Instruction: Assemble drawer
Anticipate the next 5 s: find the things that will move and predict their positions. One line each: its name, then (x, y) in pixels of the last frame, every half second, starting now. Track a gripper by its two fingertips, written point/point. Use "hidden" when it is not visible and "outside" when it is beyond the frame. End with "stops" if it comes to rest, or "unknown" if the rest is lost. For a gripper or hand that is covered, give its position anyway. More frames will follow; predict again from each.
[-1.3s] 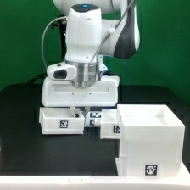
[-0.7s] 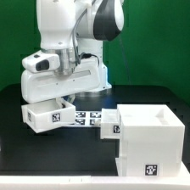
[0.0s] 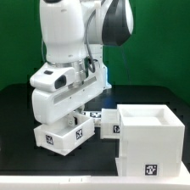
white drawer tray with knob: (64, 132) (70, 139) (76, 145) (82, 153) (89, 157) (98, 158) (103, 159) (103, 160) (102, 161) (100, 160) (102, 161)
gripper: (74, 123)/(75, 123) (64, 127)/(65, 126) (72, 130)/(73, 129) (83, 143)/(84, 142) (84, 145)/(85, 144) (87, 147)/(87, 146) (90, 147)/(90, 146) (92, 148)/(92, 147) (92, 149)/(92, 148) (93, 149)/(93, 148) (91, 150)/(91, 149)

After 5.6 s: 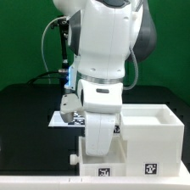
white drawer tray with knob: (103, 162) (106, 162) (105, 161) (104, 161) (102, 161) (100, 159) (98, 158) (100, 159) (104, 160) (108, 160) (109, 160)
gripper: (91, 150)/(91, 149) (92, 150)/(92, 149) (93, 150)/(93, 149) (96, 149)/(96, 148) (95, 150)/(95, 149) (90, 151)/(90, 150) (88, 148)/(88, 147) (92, 149)/(92, 149) (94, 150)/(94, 149) (101, 151)/(101, 150) (99, 150)/(99, 149)

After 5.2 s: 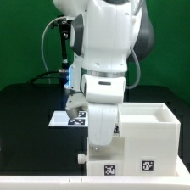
white drawer tray with knob: (109, 160) (109, 160) (109, 160) (109, 160) (114, 159) (115, 159) (115, 159) (124, 159) (138, 159) (141, 159) (141, 159)
gripper: (96, 149)/(96, 144) (71, 136)/(72, 123) (61, 163)/(65, 145) (60, 161)/(66, 144) (84, 163)/(88, 146) (86, 162)/(90, 147) (85, 169)/(85, 153) (89, 168)/(88, 153) (114, 166)/(108, 152) stops

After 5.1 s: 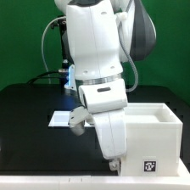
gripper: (113, 167)/(109, 152) (91, 164)/(89, 150) (76, 132)/(80, 124) (79, 132)/(82, 123) (99, 111)/(107, 104) (105, 113)/(109, 105) (113, 108)/(114, 100) (107, 107)/(107, 100) (108, 108)/(108, 101) (114, 116)/(115, 109) (117, 127)/(117, 118)

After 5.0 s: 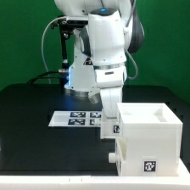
white drawer tray with knob: (116, 124) (116, 124) (103, 121) (81, 114) (77, 113) (78, 113) (84, 117) (90, 123) (91, 127) (93, 130) (96, 135)
gripper: (117, 127)/(117, 118) (117, 125)/(117, 120) (111, 122)/(111, 121) (85, 111)/(86, 111) (85, 111)/(86, 111) (85, 111)/(86, 111) (87, 115)/(87, 115) (91, 119)/(91, 119) (91, 123)/(90, 122) (91, 124)/(91, 123) (94, 129)/(94, 128)

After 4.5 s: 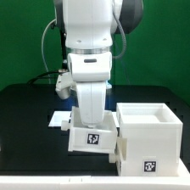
white drawer tray with knob: (93, 130) (96, 135) (98, 136) (98, 135) (98, 136) (98, 136) (101, 136) (104, 136) (104, 135) (104, 135) (100, 137)
gripper: (91, 124)/(91, 123) (94, 129)/(94, 128) (96, 130)/(96, 129) (95, 128)/(95, 127) (94, 129)/(94, 129) (96, 130)/(96, 129) (97, 130)/(97, 129) (100, 130)/(100, 129) (101, 131)/(101, 130) stops

